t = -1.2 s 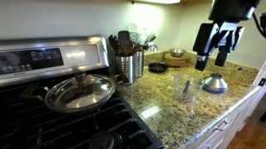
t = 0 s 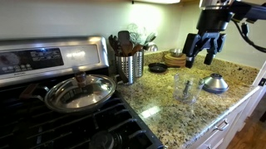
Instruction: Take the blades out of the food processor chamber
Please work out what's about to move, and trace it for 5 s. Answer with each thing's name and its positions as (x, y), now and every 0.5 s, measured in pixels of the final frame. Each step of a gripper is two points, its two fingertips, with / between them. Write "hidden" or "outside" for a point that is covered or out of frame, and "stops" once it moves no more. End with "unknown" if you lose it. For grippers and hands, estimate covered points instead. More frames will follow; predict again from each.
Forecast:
gray food processor blade: (186, 89) (186, 89) (186, 89) (186, 89) (186, 89) (186, 89) (186, 89) (186, 89) (187, 86) (189, 80) (190, 71)
black robot gripper: (189, 67)/(207, 64) (181, 70)/(199, 67) (179, 72)/(197, 69) (181, 72)/(199, 70) (185, 79)/(195, 78) (187, 83)/(193, 82) (187, 84)/(190, 84) (187, 84)/(190, 84) (188, 80)/(191, 80) (190, 75)/(193, 75) (191, 66)/(194, 66)

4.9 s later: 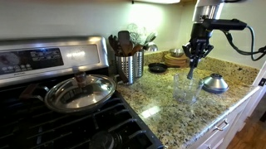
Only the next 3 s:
gray food processor blade: (191, 72) (184, 65) (176, 72) (172, 85) (169, 96) stops
black robot gripper: (192, 67)/(194, 67) (185, 59)/(188, 59) (175, 67)/(178, 67) (172, 80)/(174, 79) (168, 91)/(171, 91) (166, 92)/(172, 91) (162, 88)/(175, 84)

